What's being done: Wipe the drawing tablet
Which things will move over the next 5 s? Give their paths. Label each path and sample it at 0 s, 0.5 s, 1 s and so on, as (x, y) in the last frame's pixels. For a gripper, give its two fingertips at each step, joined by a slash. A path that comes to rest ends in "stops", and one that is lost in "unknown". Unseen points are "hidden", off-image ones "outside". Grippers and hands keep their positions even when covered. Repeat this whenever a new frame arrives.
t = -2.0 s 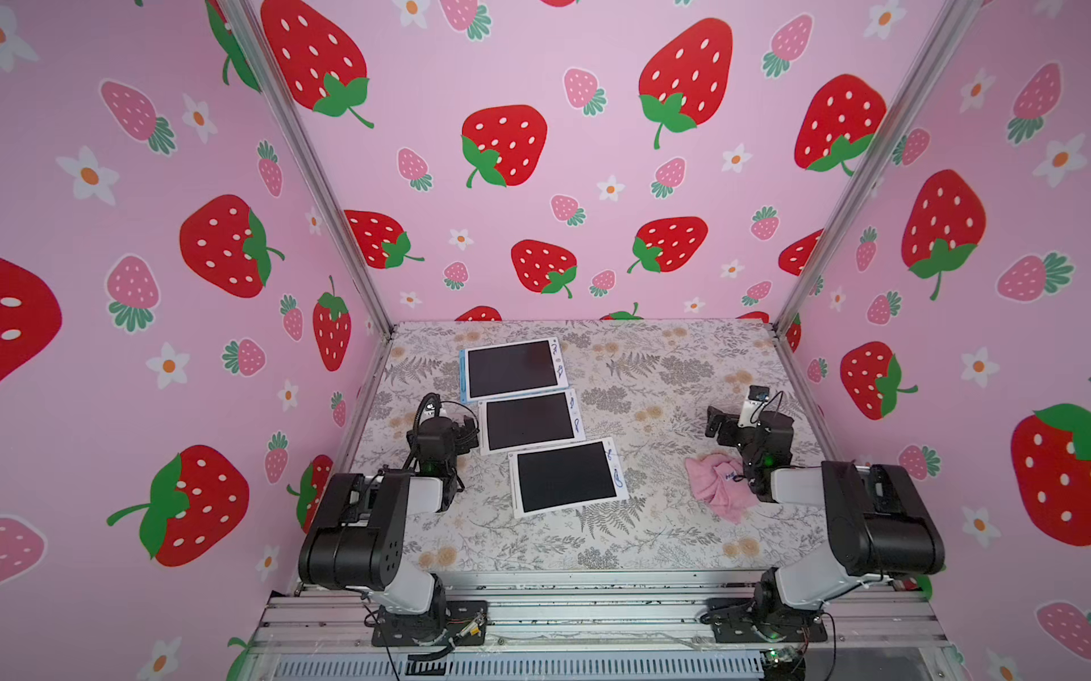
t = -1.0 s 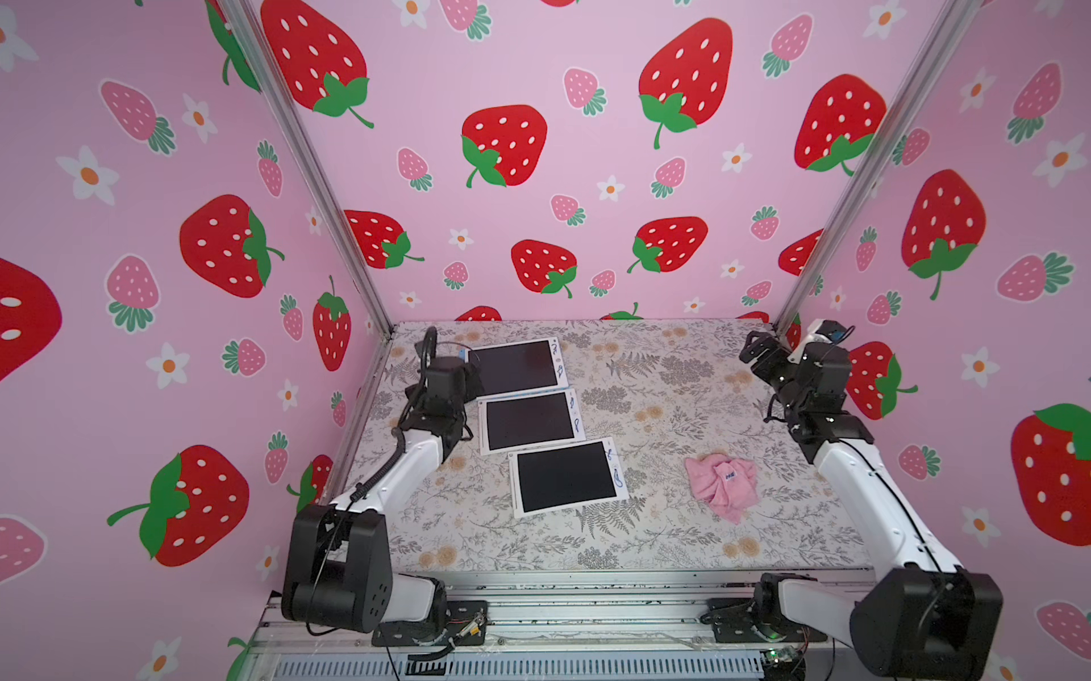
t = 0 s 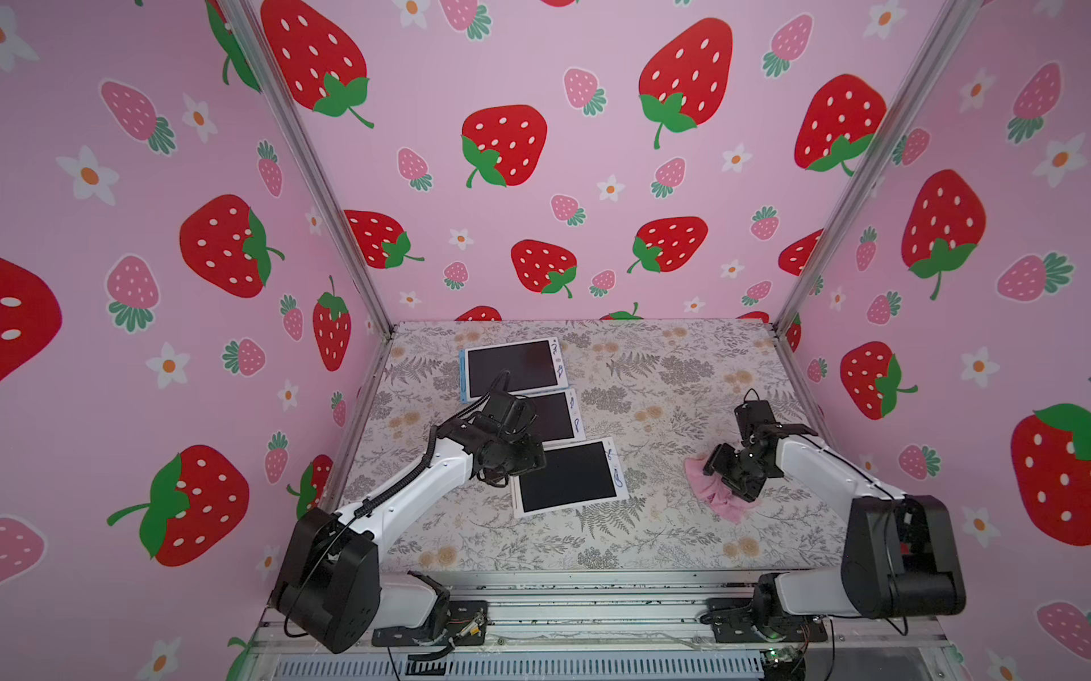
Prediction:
white drawing tablet: (568, 477) (568, 477) (576, 475) (590, 473) (602, 470) stops
pink cloth: (719, 485) (693, 450) (682, 433) (682, 428) (679, 427) (660, 432) (632, 435) (644, 431) (634, 435) (633, 431) (634, 424)
left gripper: (534, 470)/(542, 456) (512, 481)/(520, 470) (512, 482)/(521, 474) (528, 478)/(537, 473) (542, 475)/(552, 472) stops
right gripper: (706, 470)/(725, 485) (687, 453)/(698, 454) (680, 445)/(687, 440) (680, 444)/(687, 440) (678, 443)/(685, 440) (662, 447)/(669, 443) (635, 448)/(642, 445) (644, 444)/(651, 440) (634, 448)/(641, 445) stops

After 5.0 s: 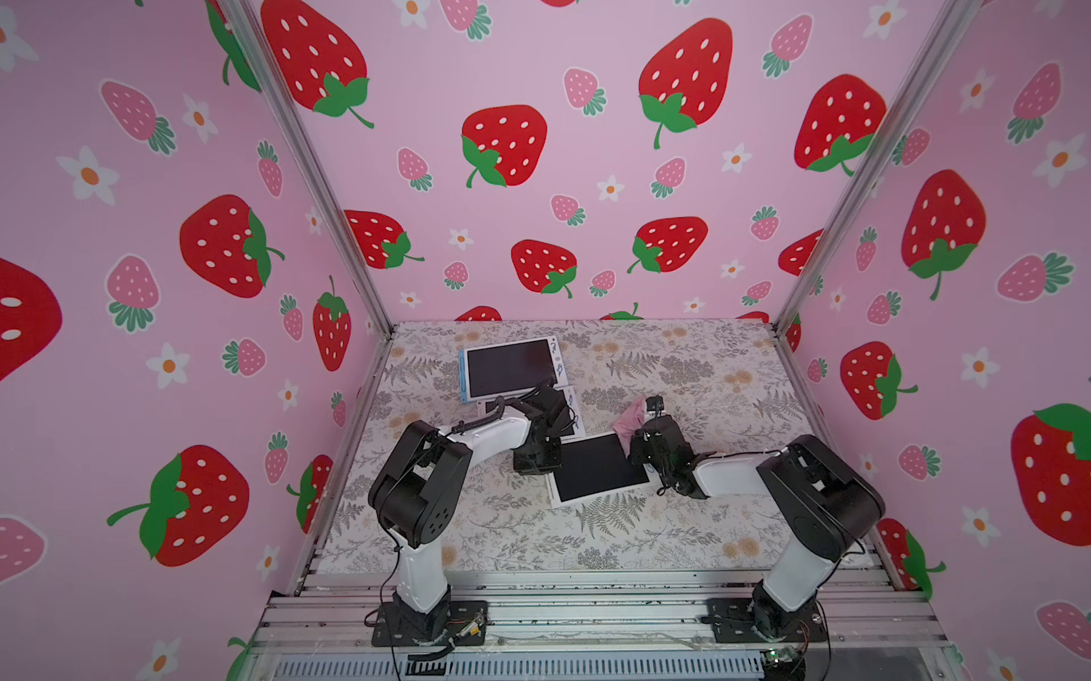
pink cloth: (634, 424) (636, 430) (638, 436) (631, 456) (634, 462) (643, 466) (635, 472) (641, 473) (600, 475) (632, 468) (635, 467)
right gripper: (632, 443)/(639, 439) (635, 448)/(642, 444) (638, 453)/(644, 449) (627, 472)/(634, 468) (634, 479)/(641, 476) (643, 483)/(650, 479) (629, 487)/(636, 482) (631, 492)/(638, 487) (600, 485)/(607, 480) (631, 480)/(638, 475) (625, 479)/(632, 474)

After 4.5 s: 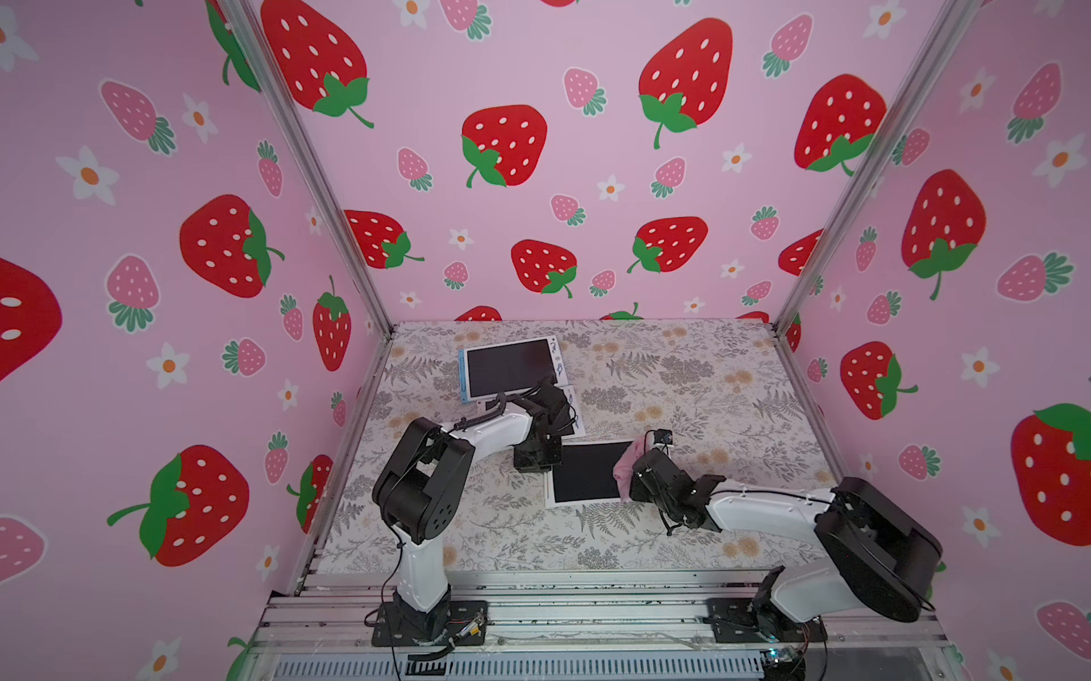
white drawing tablet: (600, 472) (600, 472) (600, 472) (600, 472) (600, 472) (600, 472) (600, 472) (600, 472) (600, 472) (618, 473) (623, 472)
pink cloth: (636, 468) (635, 467) (633, 465) (632, 467) (627, 471) (607, 477) (597, 477) (622, 468) (627, 449) (620, 449) (608, 448)
right gripper: (634, 480)/(641, 475) (624, 479)/(631, 474) (614, 477)/(621, 472) (617, 478)/(624, 473) (622, 480)/(629, 475) (591, 482)/(598, 476) (588, 485)/(595, 480) (598, 478)/(605, 473) (617, 453)/(624, 448) (613, 451)/(619, 446) (604, 451)/(610, 446)

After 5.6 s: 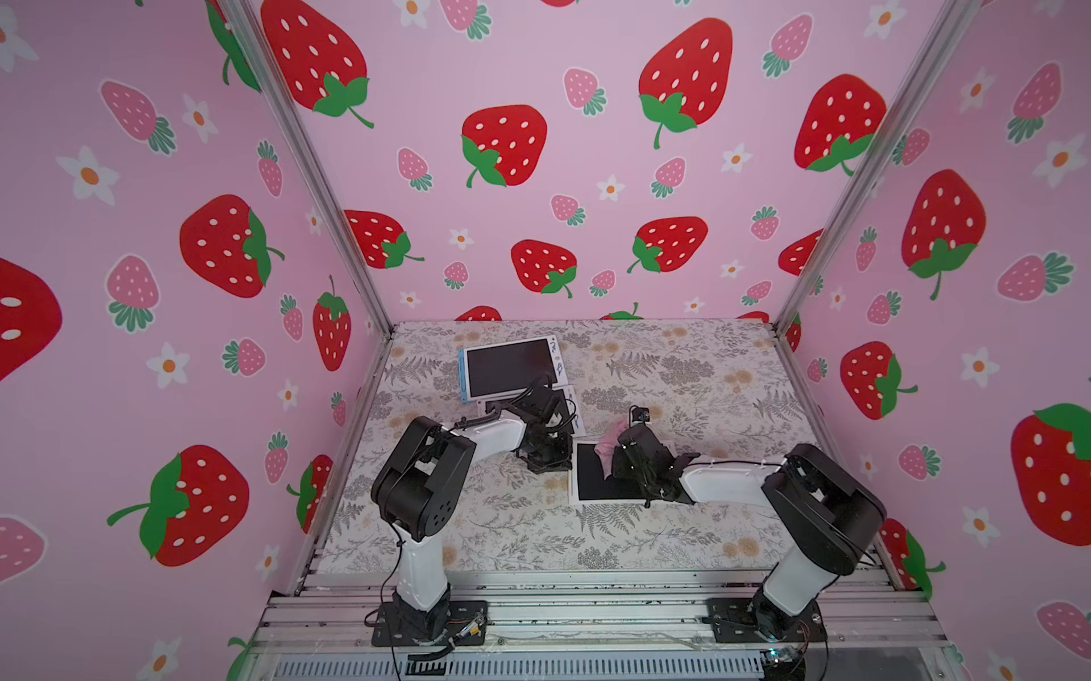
pink cloth: (617, 449) (593, 456) (593, 459) (590, 468) (589, 467) (600, 457) (612, 455) (617, 457) (588, 466) (596, 466) (604, 465)
right gripper: (615, 456)/(622, 451) (580, 461)/(586, 456) (580, 465)/(586, 460) (581, 475)/(588, 469) (583, 472)/(590, 466) (592, 458)/(599, 453) (607, 457)/(614, 452) (616, 467)/(623, 462) (578, 472)/(585, 466) (589, 473)/(596, 468) (600, 475)/(607, 470)

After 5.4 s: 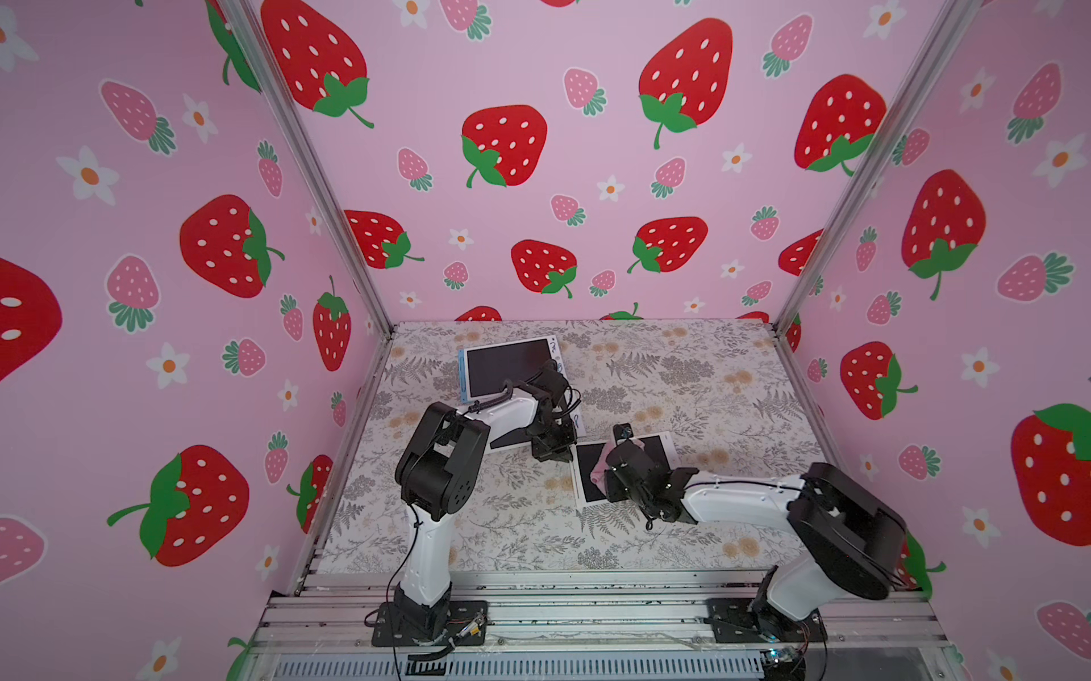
pink cloth: (610, 465) (588, 466) (582, 468) (583, 470) (599, 466) (579, 473) (588, 478) (600, 475) (607, 469) (588, 478) (593, 499)
right gripper: (609, 477)/(615, 472) (584, 478)/(591, 473) (580, 478)/(586, 473) (582, 480)/(589, 475) (601, 477)/(608, 472) (577, 485)/(583, 480) (588, 489)/(594, 484) (603, 487)/(610, 482) (592, 486)/(598, 481) (592, 490)/(598, 485) (598, 512)/(605, 507)

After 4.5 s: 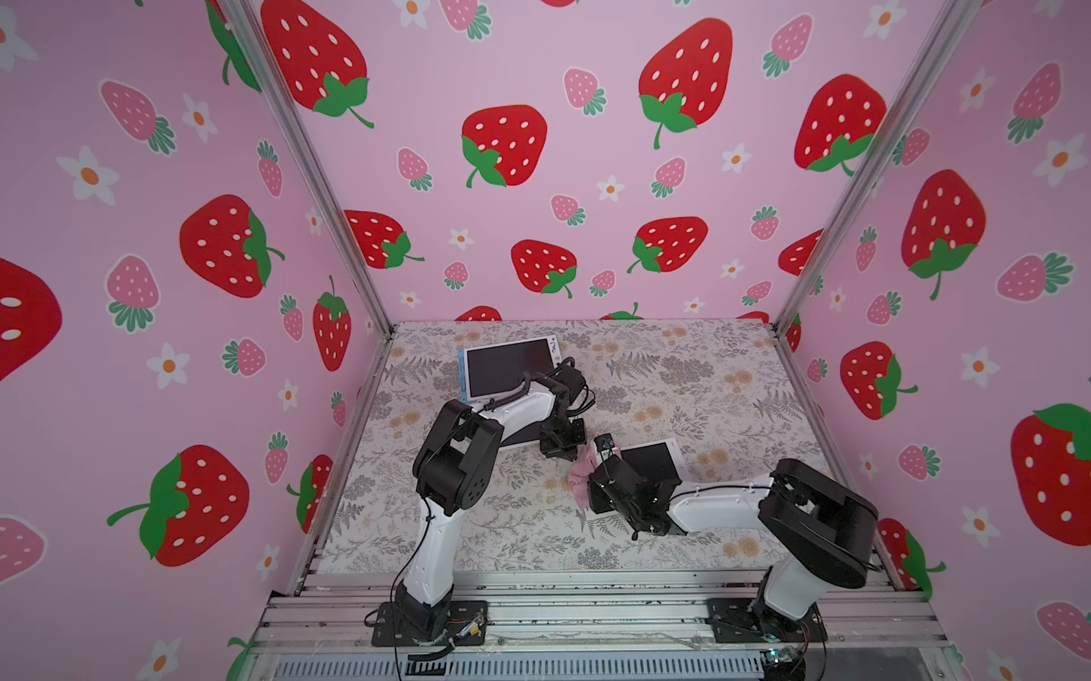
pink cloth: (588, 478) (593, 499) (583, 478) (600, 449) (620, 445) (605, 459) (598, 467) (603, 459) stops
left gripper: (569, 458)/(580, 453) (569, 458)/(580, 453) (568, 452)/(578, 447) (570, 445)/(581, 440) (568, 490)/(580, 486) (570, 507)/(582, 502) stops
right gripper: (592, 490)/(598, 485) (598, 512)/(605, 507) (586, 489)/(593, 483) (600, 458)/(607, 452) (617, 449)/(623, 444) (600, 463)/(607, 458) (591, 471)/(598, 465) (592, 461)/(599, 456) stops

